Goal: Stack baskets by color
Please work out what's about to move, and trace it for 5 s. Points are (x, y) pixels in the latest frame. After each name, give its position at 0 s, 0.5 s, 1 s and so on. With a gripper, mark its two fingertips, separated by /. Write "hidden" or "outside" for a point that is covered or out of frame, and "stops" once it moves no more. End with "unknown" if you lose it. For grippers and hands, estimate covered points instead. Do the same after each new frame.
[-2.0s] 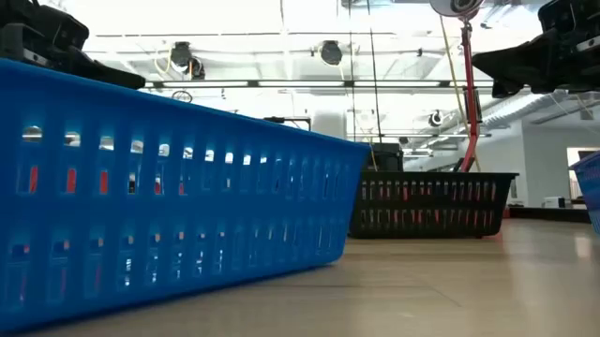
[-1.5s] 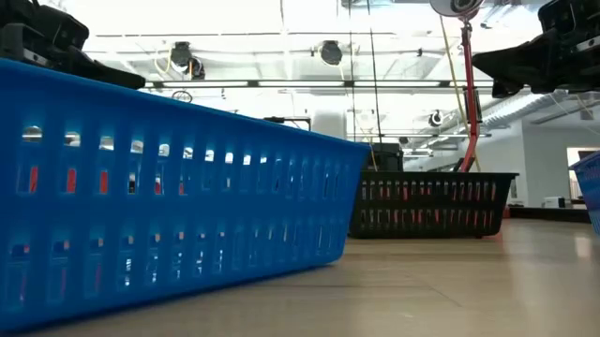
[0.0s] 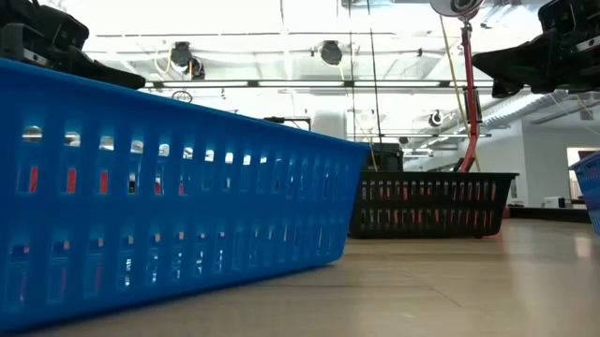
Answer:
robot's left gripper: (143, 81)/(140, 80) (143, 81)/(140, 80) (143, 81)/(140, 80) (143, 81)/(140, 80) (143, 81)/(140, 80) (143, 81)/(140, 80) (143, 81)/(140, 80) (143, 81)/(140, 80) (134, 24)/(133, 24) outside outside
robot's right gripper: (478, 62)/(478, 62) (478, 62)/(478, 62) (478, 62)/(478, 62) (478, 62)/(478, 62) (479, 52)/(479, 52) outside outside outside outside outside outside

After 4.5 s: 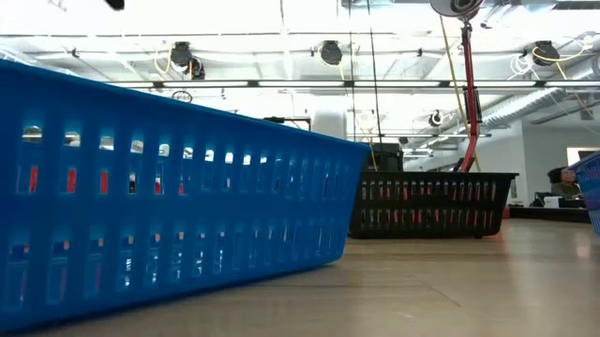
blue plastic basket: (592, 192) (592, 192) (592, 192) (592, 192) (592, 192) (592, 192) (592, 192) (595, 180) (592, 185) (586, 195) (580, 106)

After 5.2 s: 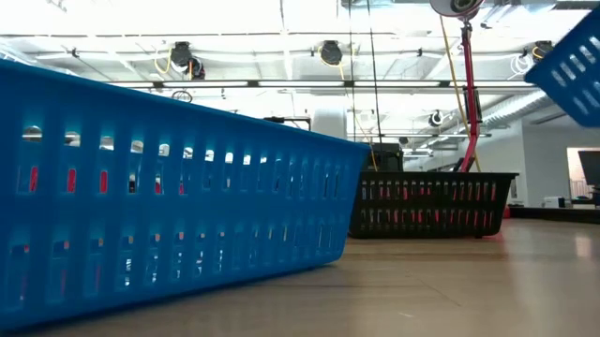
blue plastic basket: (577, 71) (526, 58) (458, 70) (409, 78) (380, 78) (367, 96) (363, 132) (364, 152) (366, 169) (367, 174) (367, 174)
robot's right gripper: outside (560, 16)/(559, 16) (460, 59)/(459, 59) (408, 77)/(407, 77) (372, 75)/(372, 75) (357, 83)/(357, 83) (355, 125)/(355, 125) (358, 152)/(358, 152) (358, 165)/(358, 165) stops

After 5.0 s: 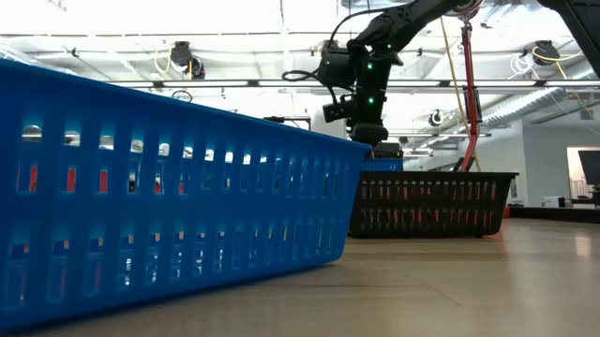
blue plastic basket: (367, 174) (367, 174) (368, 190) (370, 189) (375, 182) (376, 183) (376, 186) hidden hidden hidden hidden
robot's left gripper: outside outside outside outside outside outside outside outside outside outside (221, 53)/(224, 49)
robot's right gripper: (356, 167)/(356, 166) (356, 167)/(356, 166) (361, 178)/(361, 176) (360, 179)/(360, 178) (364, 166)/(364, 166) (367, 173)/(367, 172) (368, 173)/(367, 172) (371, 173)/(367, 167) (364, 128)/(364, 128) (403, 91)/(399, 95) (433, 80)/(422, 87)

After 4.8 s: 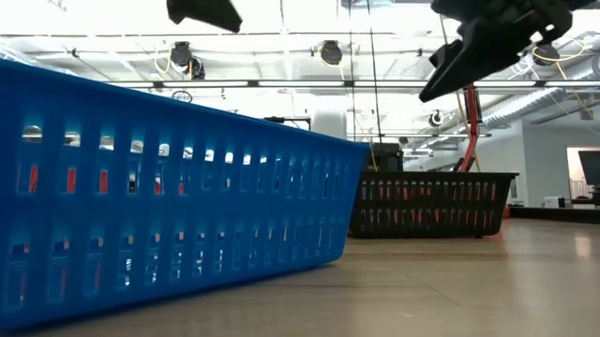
robot's left gripper: (240, 29)/(242, 23) (206, 96)/(211, 95) (204, 117)/(210, 116) (189, 158)/(205, 161) (193, 171)/(207, 175) (168, 172)/(179, 173) (123, 148)/(126, 149) (102, 177)/(101, 182) (100, 194)/(99, 195) (125, 133)/(125, 133) (198, 48)/(197, 48)
robot's right gripper: (434, 89)/(423, 95) (447, 71)/(434, 82) (449, 72)/(434, 81) (449, 72)/(434, 81) (449, 72)/(434, 81) (451, 76)/(436, 84) (453, 78)/(438, 87) (453, 78)/(437, 86) (453, 78)/(437, 86) (453, 78)/(437, 86) (456, 82)/(440, 90)

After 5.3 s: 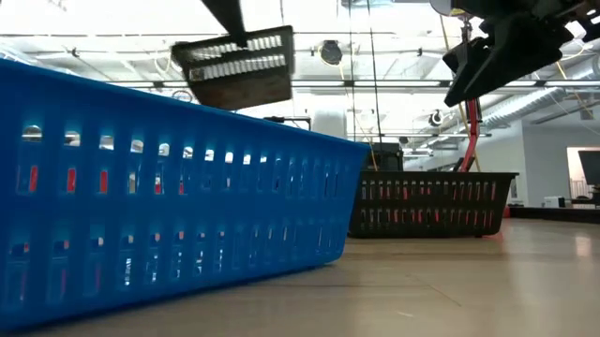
black plastic basket: (237, 68) (281, 92) (294, 127) (297, 146) (300, 160) hidden hidden hidden hidden hidden hidden
robot's left gripper: (245, 47)/(244, 47) (292, 76)/(292, 76) (304, 112)/(304, 112) (312, 131)/(312, 132) (305, 146)/(305, 146) (308, 156)/(308, 157) (314, 150)/(318, 154) (317, 81)/(322, 79) (318, 76)/(321, 75) (321, 95)/(322, 95) (330, 82)/(333, 82)
robot's right gripper: (465, 95)/(449, 101) (478, 103)/(461, 108) (486, 82)/(470, 91) (486, 83)/(470, 91) (486, 82)/(470, 91) (486, 82)/(470, 91) (486, 82)/(470, 91) (467, 95)/(457, 100) (466, 144)/(460, 143) (481, 173)/(469, 170) (493, 192)/(483, 189)

